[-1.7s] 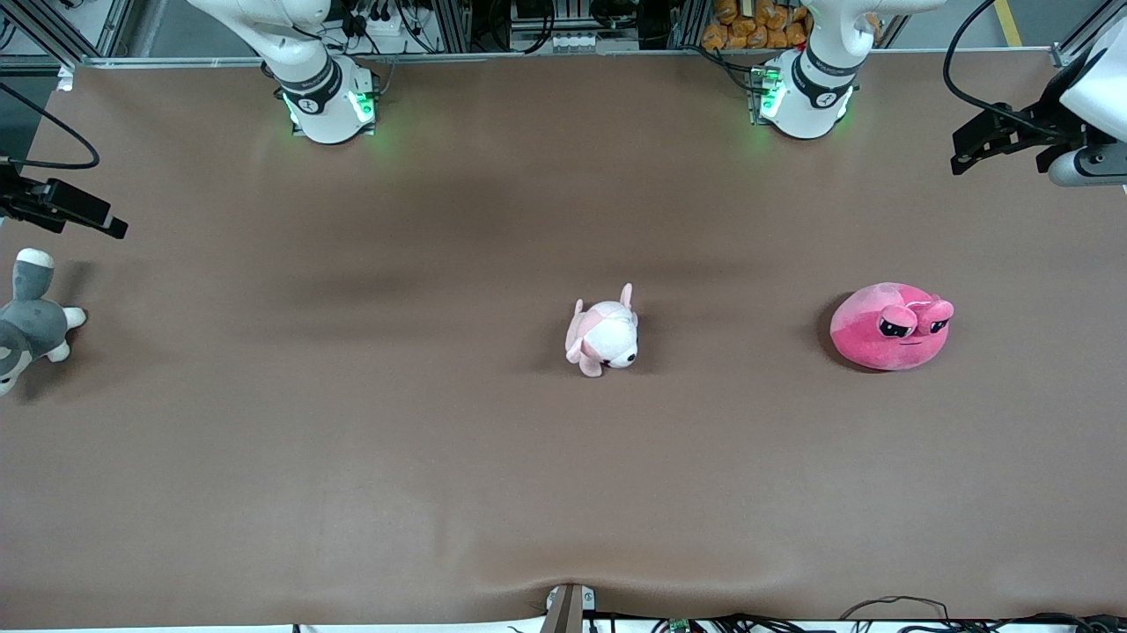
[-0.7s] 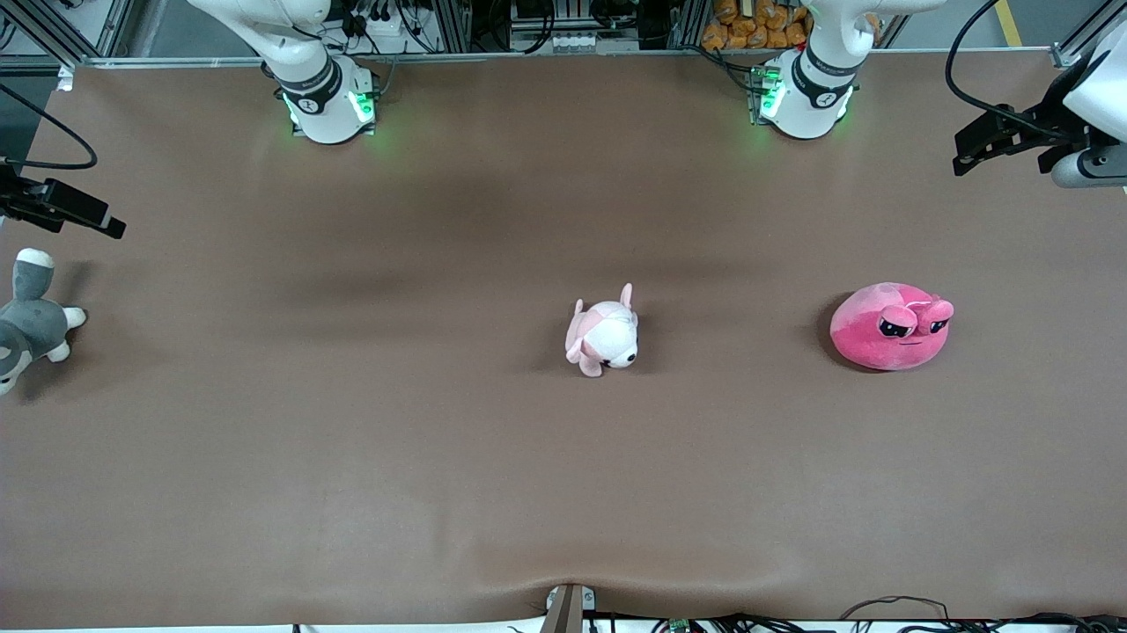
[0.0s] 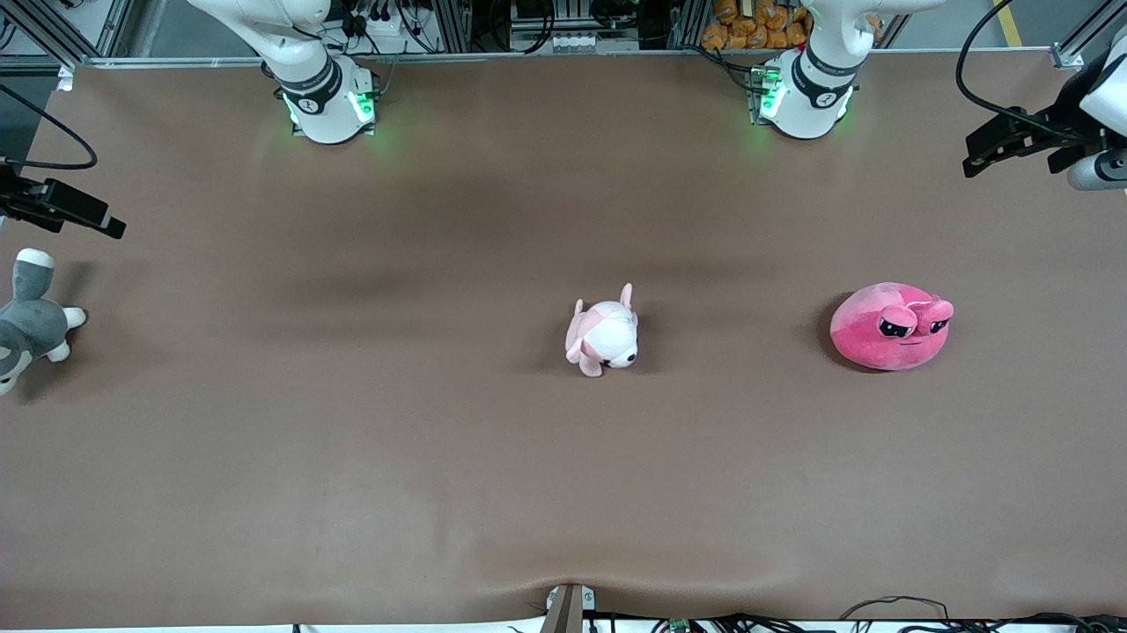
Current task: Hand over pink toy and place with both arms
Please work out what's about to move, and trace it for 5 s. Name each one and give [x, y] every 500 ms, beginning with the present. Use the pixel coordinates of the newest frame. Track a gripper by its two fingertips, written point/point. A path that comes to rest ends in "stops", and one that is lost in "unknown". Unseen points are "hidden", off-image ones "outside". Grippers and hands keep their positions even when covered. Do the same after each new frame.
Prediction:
robot's left gripper: [972, 177]/[1051, 171] [968, 188]/[1043, 174] [950, 216]/[1008, 180] [996, 245]/[1035, 194] [1003, 304]/[1027, 249] [974, 328]/[977, 273] [953, 327]/[948, 275] [942, 332]/[937, 282] [939, 337]/[933, 287] stops
robot's right gripper: [63, 226]/[120, 232] [63, 226]/[121, 232] [63, 226]/[121, 232] [65, 226]/[122, 232] [60, 226]/[123, 232] [57, 226]/[123, 231] [52, 227]/[118, 232] [54, 229]/[121, 234] [60, 238]/[125, 244] [74, 265]/[136, 271] [72, 263]/[134, 269]

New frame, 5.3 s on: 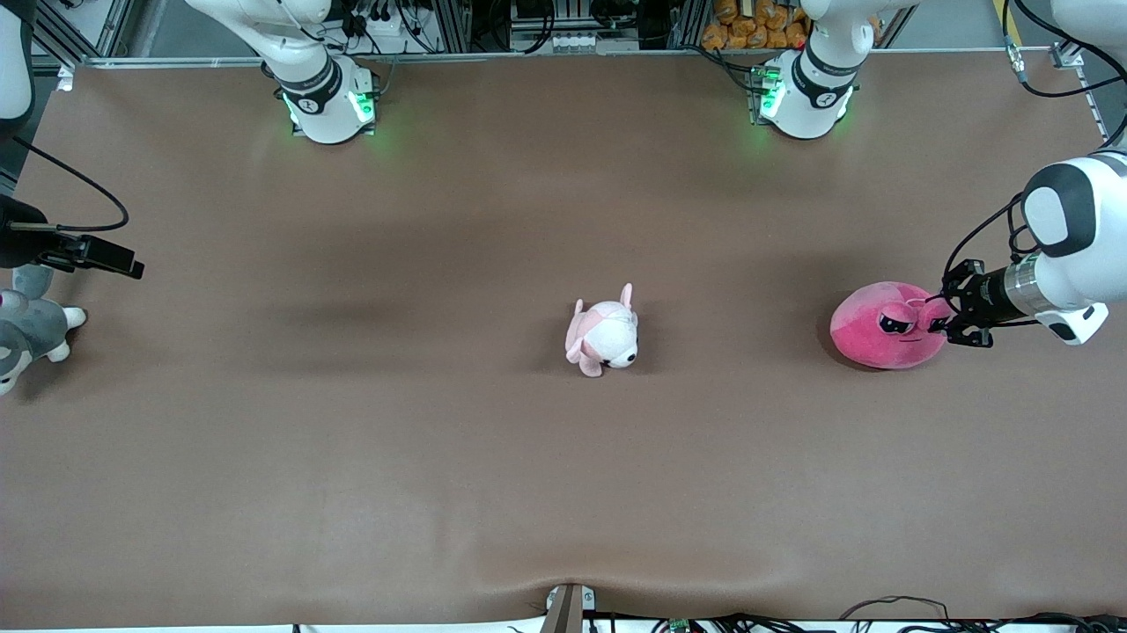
round bright pink plush toy: [889, 325] [888, 327] [903, 334] [901, 330] [868, 332] [837, 333] [773, 315] [692, 286] [641, 268] [604, 257] [596, 263]
robot's left gripper: [935, 328]/[932, 301] [928, 322]/[927, 313] [938, 322]/[937, 315] [950, 318]/[949, 310] [915, 321]/[914, 313] [886, 318]/[885, 310] [807, 295]/[806, 286] [718, 259]/[718, 250] [670, 247]/[670, 237] [631, 232]/[631, 222] [612, 232]/[611, 222]
robot's right gripper: [76, 265]/[138, 271] [79, 264]/[141, 271] [82, 266]/[143, 272] [83, 264]/[144, 272] [102, 257]/[158, 270] [167, 240]/[199, 272] [252, 212]/[269, 262] [396, 206]/[404, 268] [515, 194]/[509, 260] [577, 179]/[564, 249] [589, 218]/[584, 257]

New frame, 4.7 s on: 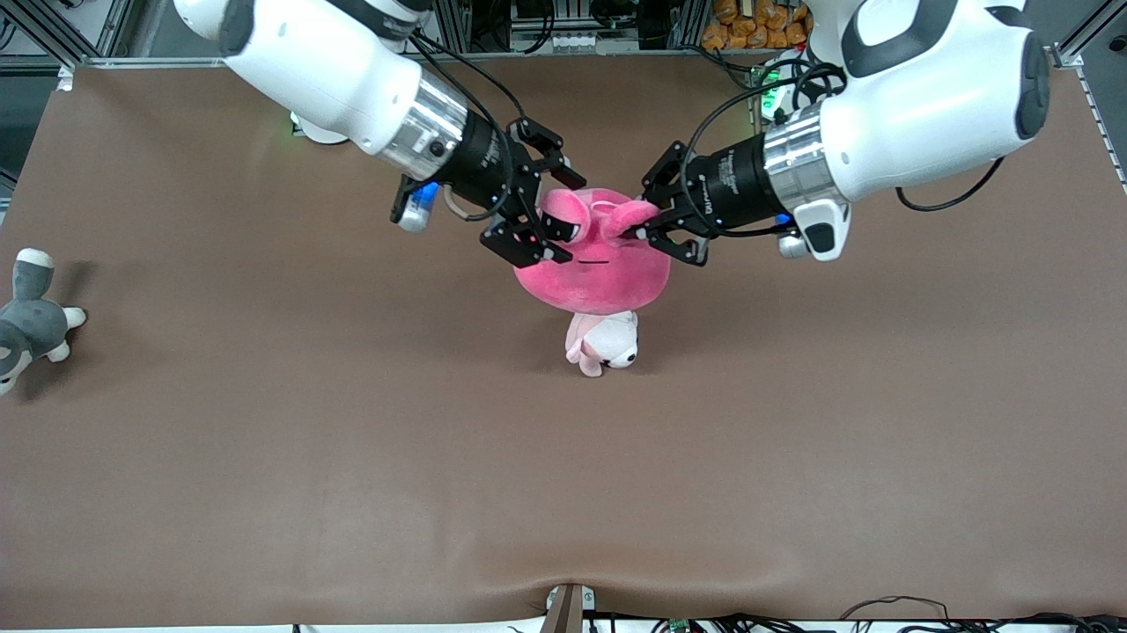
round bright pink plush toy: [593, 253] [596, 268] [565, 279] [438, 318] [330, 374] [266, 377] [239, 375] stops
robot's left gripper: [619, 228]/[618, 218] [610, 232]/[610, 223] [607, 241]/[606, 219] [620, 263]/[614, 190] [639, 275]/[632, 200] [660, 289]/[665, 224] [694, 287]/[732, 244] [760, 283]/[820, 258] [815, 264]/[889, 262] [855, 222]/[931, 224] [859, 187]/[929, 188]
robot's right gripper: [585, 189]/[572, 258] [590, 225]/[587, 250] [571, 249]/[570, 256] [445, 289]/[446, 296] [306, 365]/[307, 372] [214, 361]/[215, 367] [209, 352]/[213, 367] [160, 346]/[181, 391] [119, 326]/[160, 365] [63, 254]/[132, 271] [102, 214]/[170, 224]

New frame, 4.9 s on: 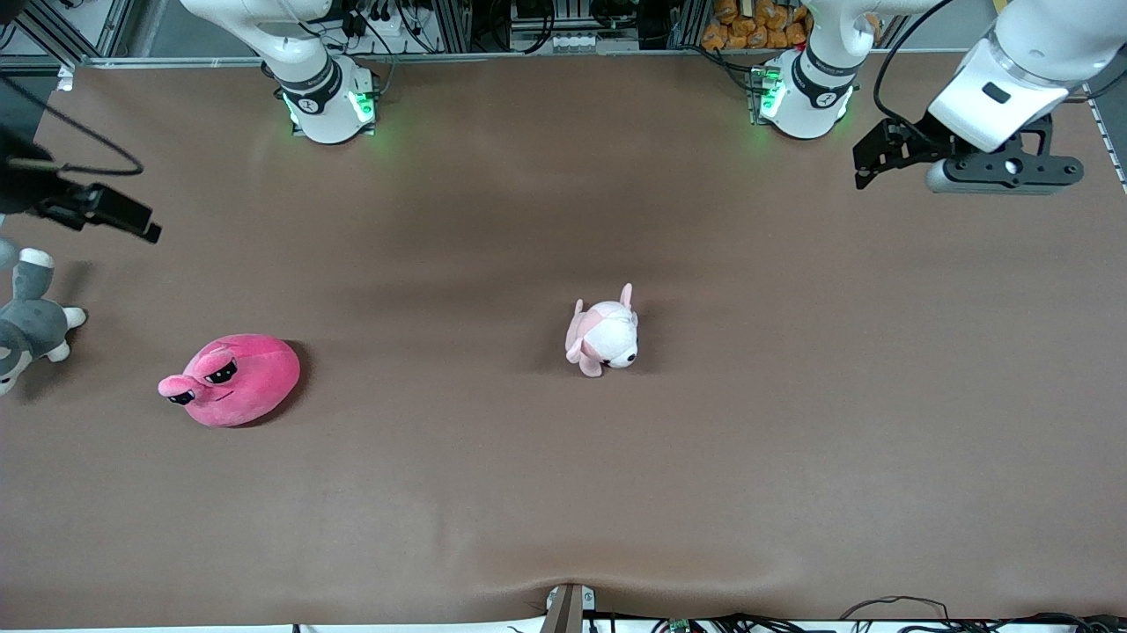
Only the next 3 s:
robot's left gripper: [861, 189]/[933, 190] [868, 184]/[938, 184] [949, 188]/[1023, 182] [975, 184]/[1051, 175] [966, 192]/[1044, 184] stops

